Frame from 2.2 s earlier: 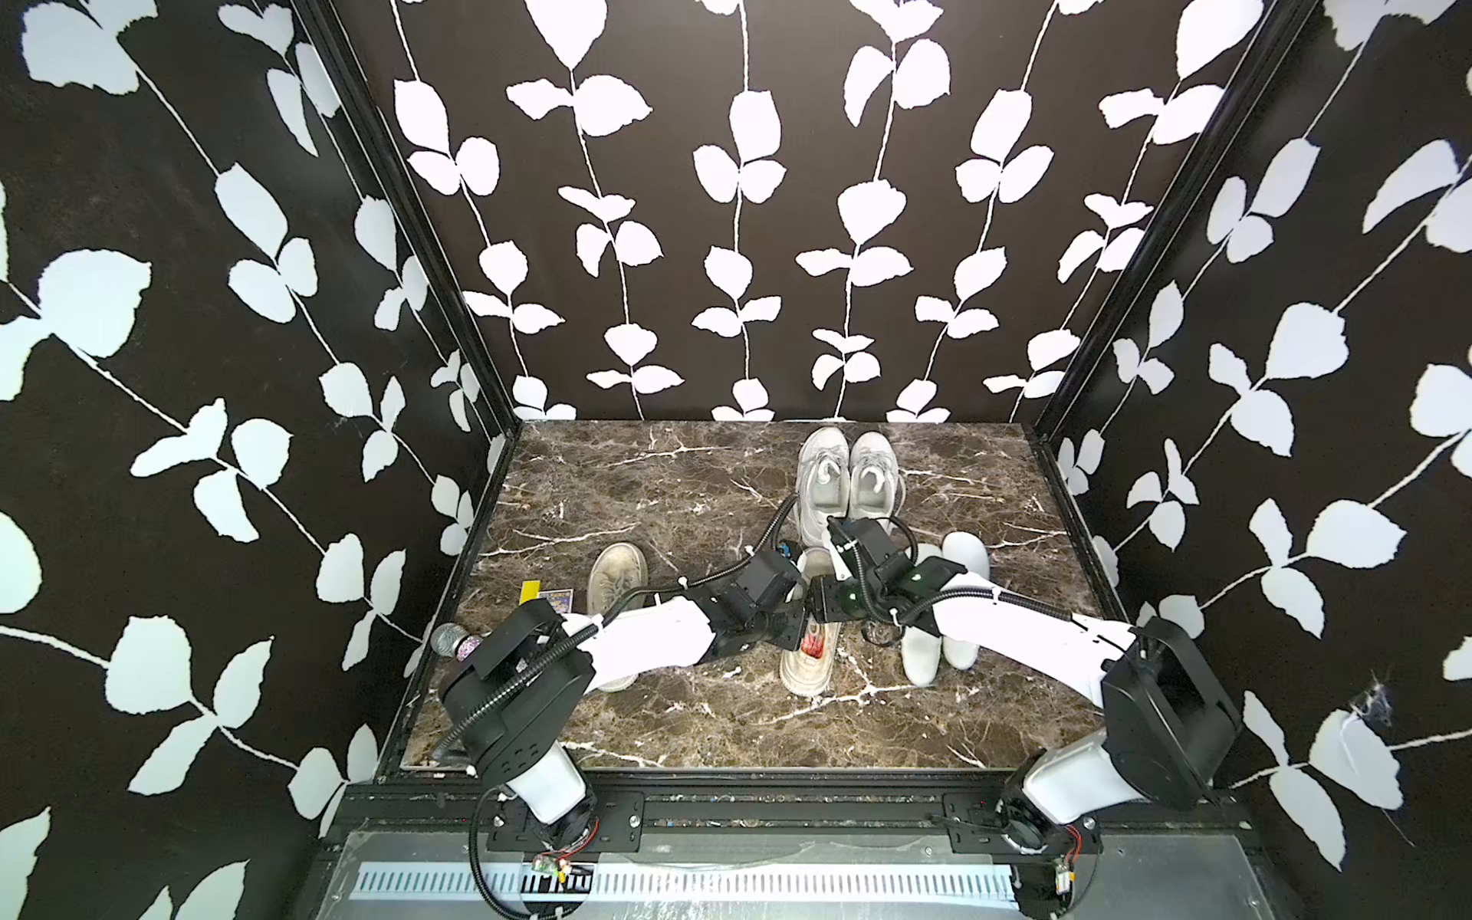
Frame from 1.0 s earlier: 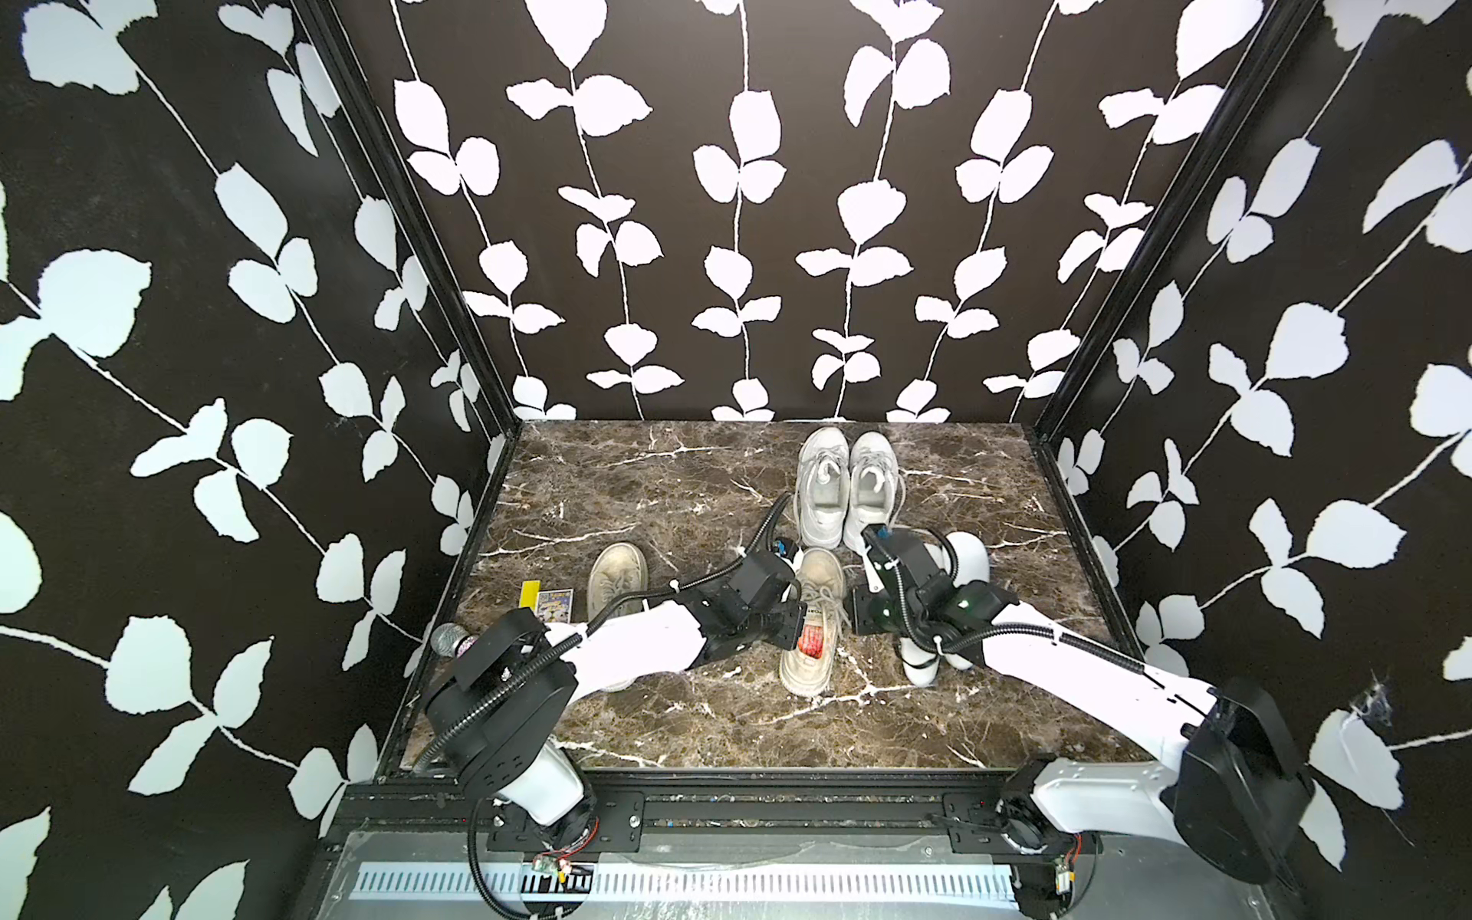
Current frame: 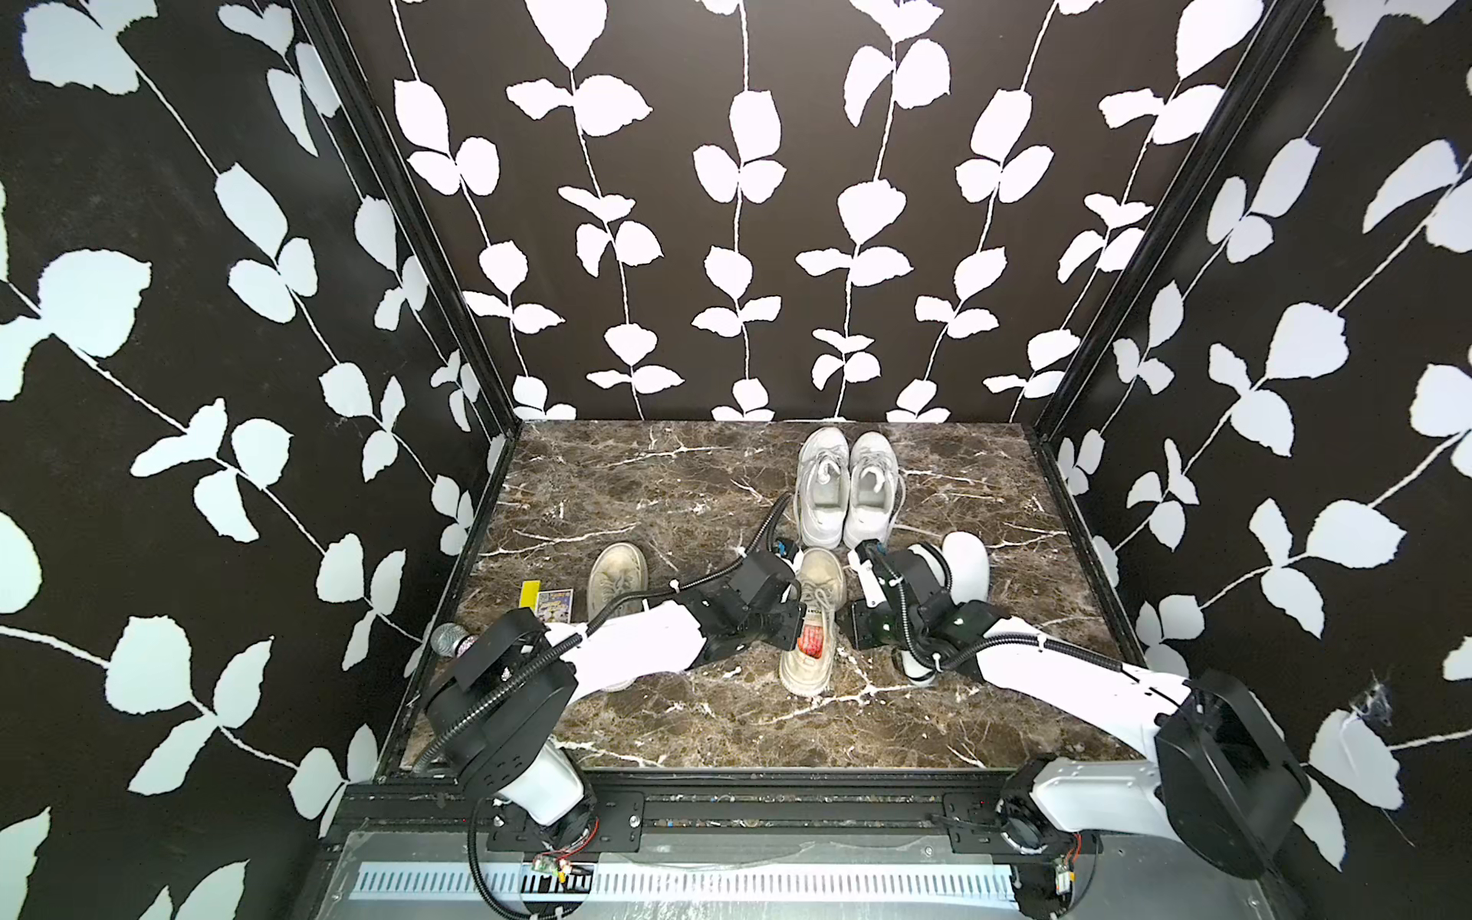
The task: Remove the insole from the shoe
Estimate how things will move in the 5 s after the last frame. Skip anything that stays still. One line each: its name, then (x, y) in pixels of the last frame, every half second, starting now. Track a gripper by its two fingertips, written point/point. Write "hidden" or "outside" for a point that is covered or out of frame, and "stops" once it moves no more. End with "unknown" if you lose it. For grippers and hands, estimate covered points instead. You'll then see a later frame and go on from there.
beige lace-up sneaker: (812, 621) (812, 621) (812, 621) (811, 621) (810, 621) (808, 623) (802, 623) (787, 623) (768, 621) stops
red-orange insole: (812, 628) (812, 628) (812, 628) (811, 628) (810, 628) (806, 628) (798, 630) (782, 630) (766, 628) stops
robot's left gripper: (795, 613)/(796, 613) (796, 613)/(796, 614) (796, 615)/(797, 615) (791, 614)/(792, 615) (790, 615)/(790, 615) (786, 616)/(786, 616) (775, 613)/(776, 613) (765, 612)/(766, 612) (751, 612)/(752, 612) (761, 620)/(762, 620) (767, 620)/(768, 620)
robot's right gripper: (834, 619)/(848, 616) (825, 627)/(838, 624) (812, 619)/(822, 617) (835, 620)/(840, 619) (826, 622)/(837, 620) (837, 622)/(838, 622) (862, 616)/(864, 616) (882, 610)/(884, 610) (889, 605)/(891, 605) (852, 608)/(871, 605) (800, 619)/(818, 612)

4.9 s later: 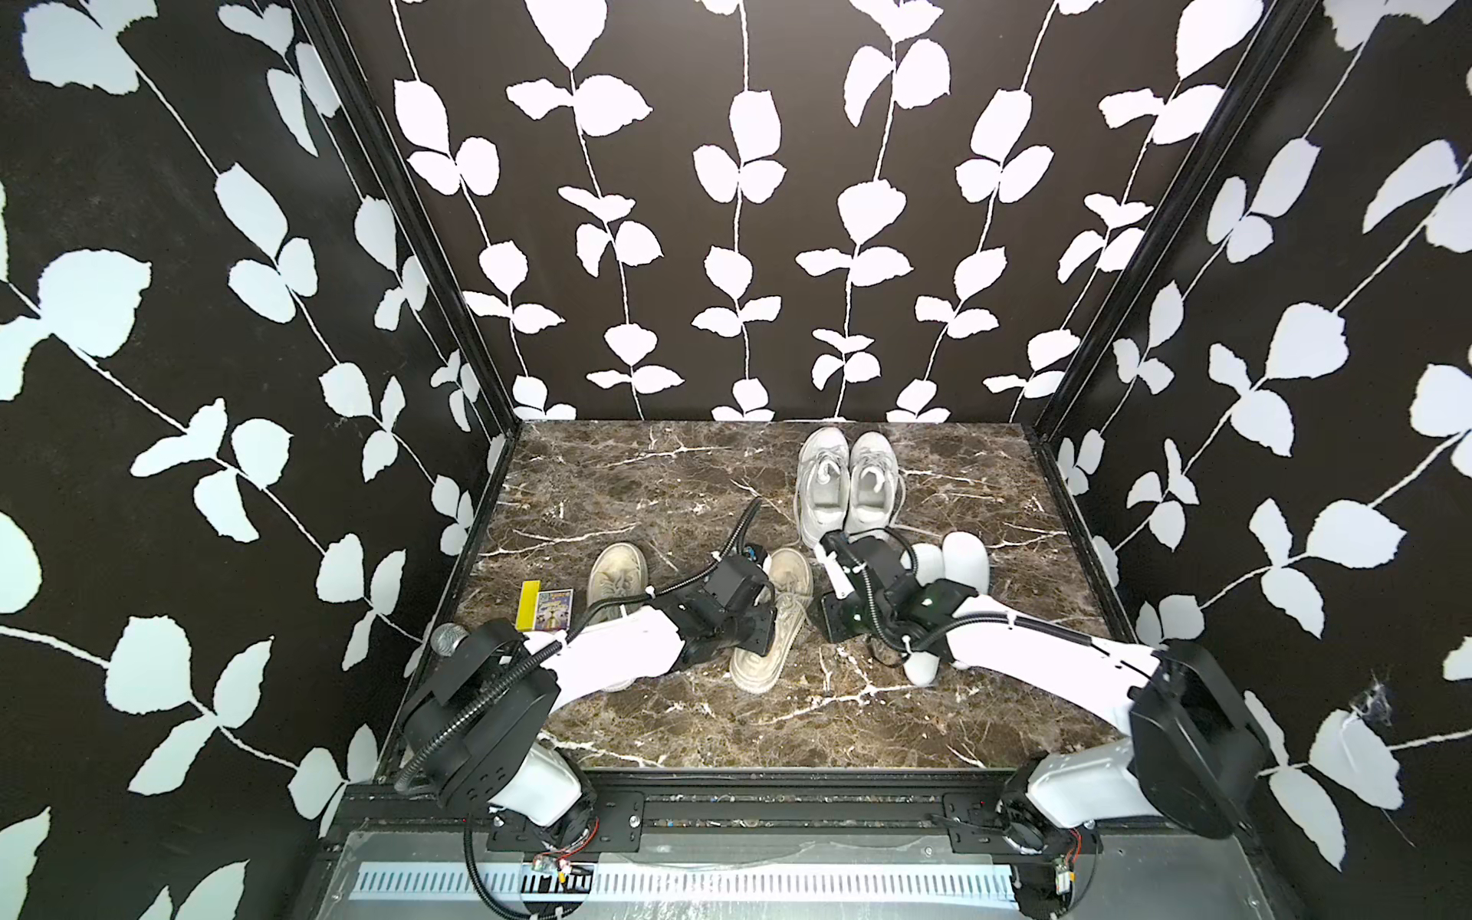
robot's right gripper: (807, 615)/(825, 608) (793, 613)/(807, 608) (801, 609)/(802, 608) (839, 612)/(841, 611) (821, 616)/(830, 613) (795, 607)/(811, 601) (794, 607)/(801, 604) (827, 599)/(829, 598) (880, 601)/(881, 601) (879, 599)/(895, 599) (802, 591)/(834, 579)

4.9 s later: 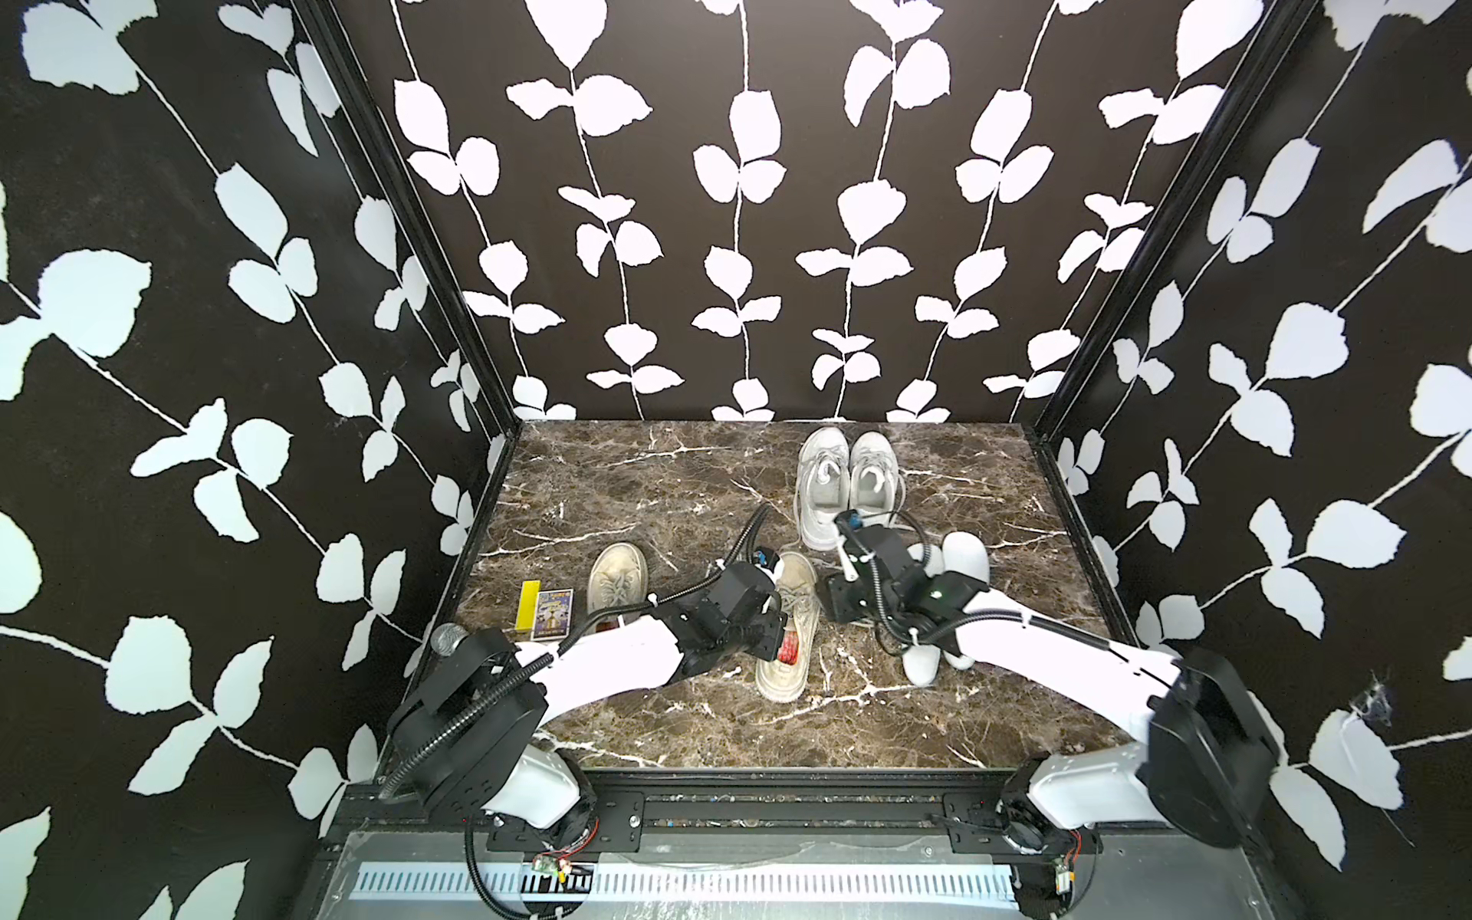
robot's right gripper: (816, 589)/(849, 579) (797, 603)/(824, 592) (804, 603)/(833, 593) (789, 573)/(833, 568) (779, 531)/(827, 533) (789, 518)/(836, 521) (791, 604)/(824, 598) (806, 622)/(810, 621) (825, 615)/(827, 615) (802, 628)/(822, 620) (796, 645)/(831, 627)

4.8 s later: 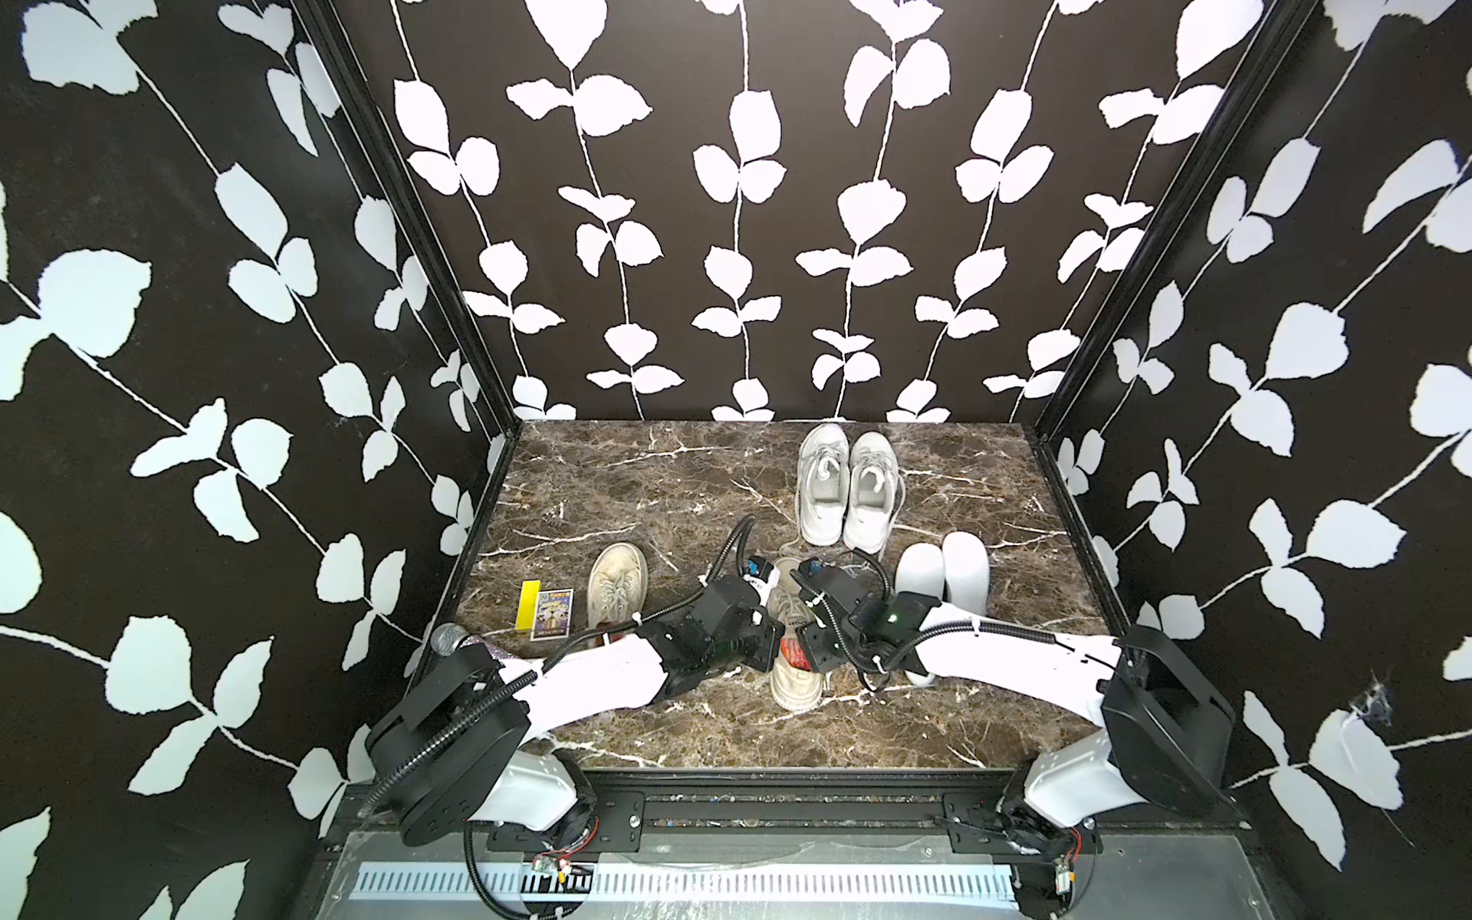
robot's left gripper: (782, 631)/(783, 631) (776, 627)/(782, 629) (769, 621)/(784, 626) (773, 609)/(795, 618) (781, 602)/(794, 607) stops
robot's right gripper: (801, 644)/(832, 629) (796, 646)/(833, 628) (794, 626)/(828, 613) (798, 606)/(829, 596) (801, 606)/(828, 599) (790, 623)/(808, 619) (789, 632)/(806, 628) (786, 634)/(802, 630) (798, 634)/(815, 631) stops

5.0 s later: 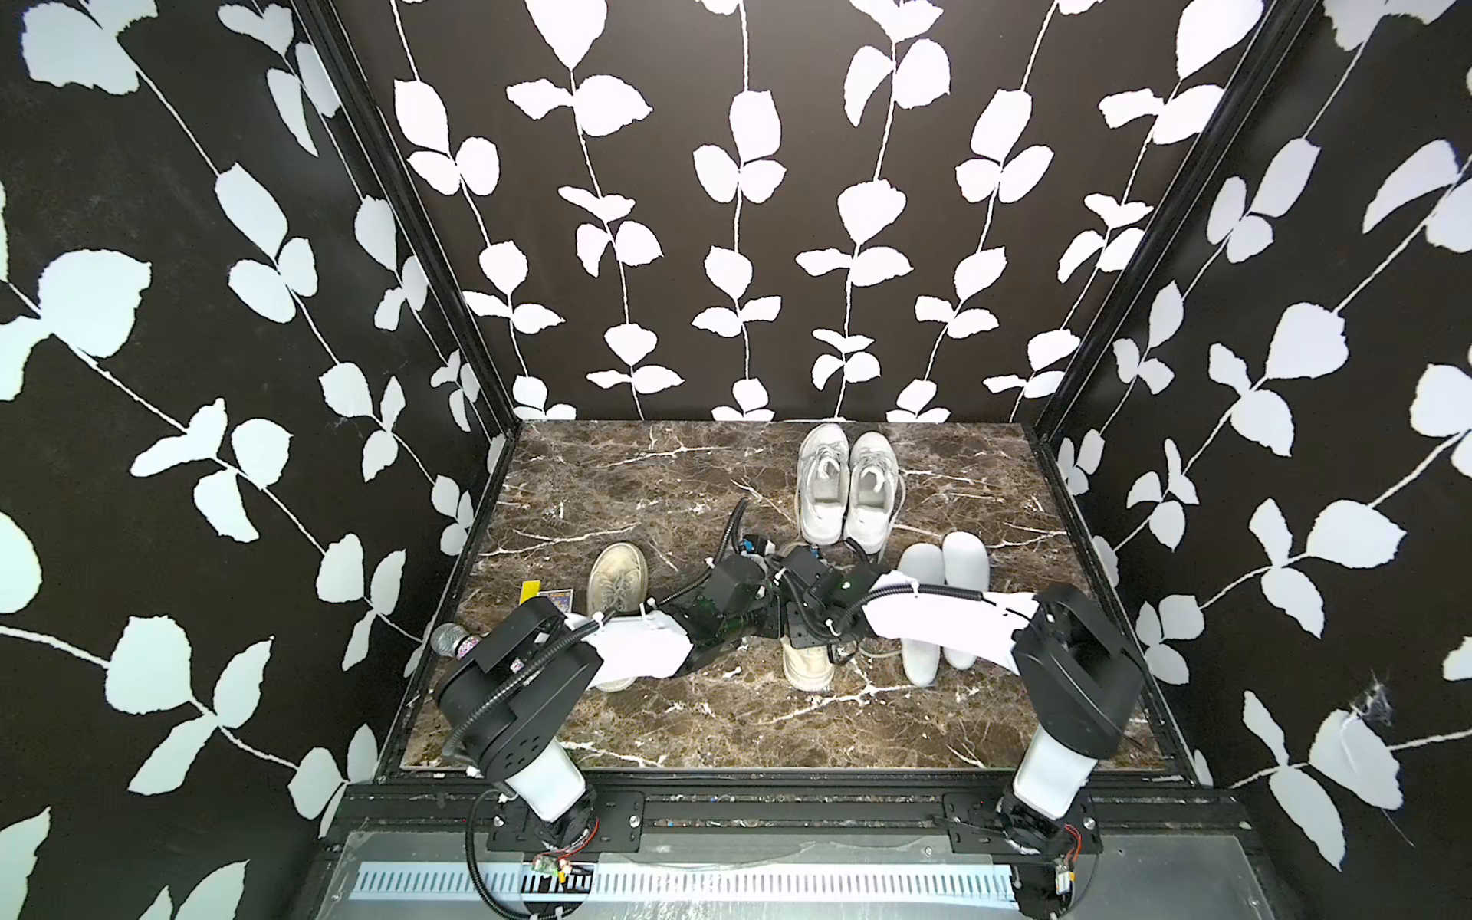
robot's right gripper: (797, 631)/(822, 627) (806, 626)/(810, 626) (809, 619)/(810, 619) (797, 608)/(799, 608) (789, 637)/(811, 635) (787, 637)/(814, 634) (797, 632)/(801, 632) (794, 623)/(796, 624) (794, 613)/(795, 614) (794, 594)/(795, 595) (779, 619)/(793, 617)

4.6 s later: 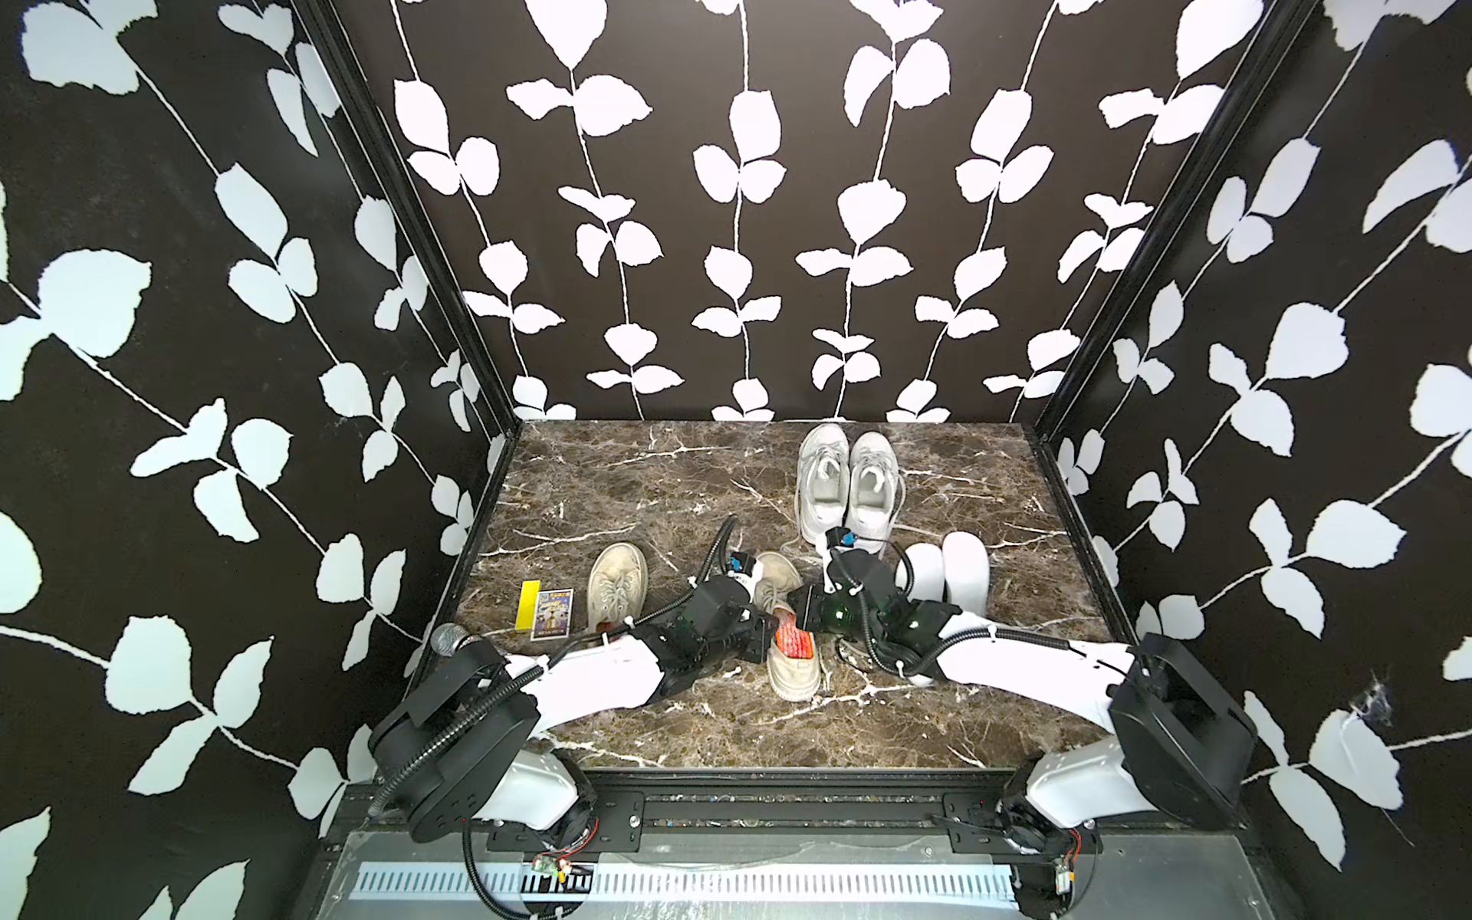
robot's right gripper: (788, 598)/(793, 598) (782, 627)/(797, 625) (774, 631)/(807, 624) (771, 640)/(805, 631) (771, 640)/(804, 632) (775, 637)/(791, 634) (789, 633)/(795, 632) (788, 625)/(794, 625) (785, 613)/(790, 613) (782, 617)/(787, 617) (773, 620)/(778, 620)

